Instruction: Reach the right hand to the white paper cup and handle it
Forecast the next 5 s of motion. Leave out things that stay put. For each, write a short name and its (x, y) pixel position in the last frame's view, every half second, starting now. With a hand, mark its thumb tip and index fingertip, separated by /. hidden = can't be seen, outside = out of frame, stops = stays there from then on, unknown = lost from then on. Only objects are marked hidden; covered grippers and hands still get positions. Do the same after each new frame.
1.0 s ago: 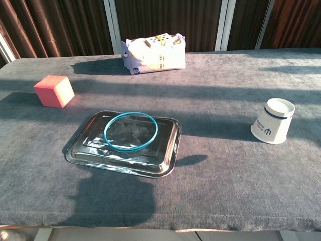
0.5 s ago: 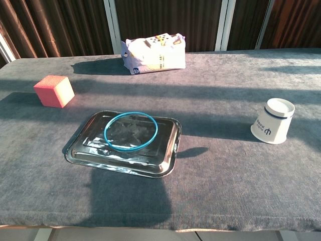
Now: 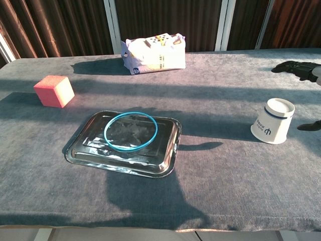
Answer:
white paper cup: (272, 122) (271, 120) (271, 116) (265, 119) (259, 133) (256, 131) (255, 131) (257, 126) (258, 123) (261, 135) (267, 139)
right robot hand: (297, 128)/(272, 71) (279, 129)/(261, 96) (270, 125)/(257, 103) (264, 125)/(252, 105) (264, 137)/(246, 119) (276, 148)/(250, 100) (268, 148)/(233, 106) (260, 142)/(240, 111) (259, 135)/(237, 115) (265, 149)/(236, 128) (272, 155)/(238, 119)

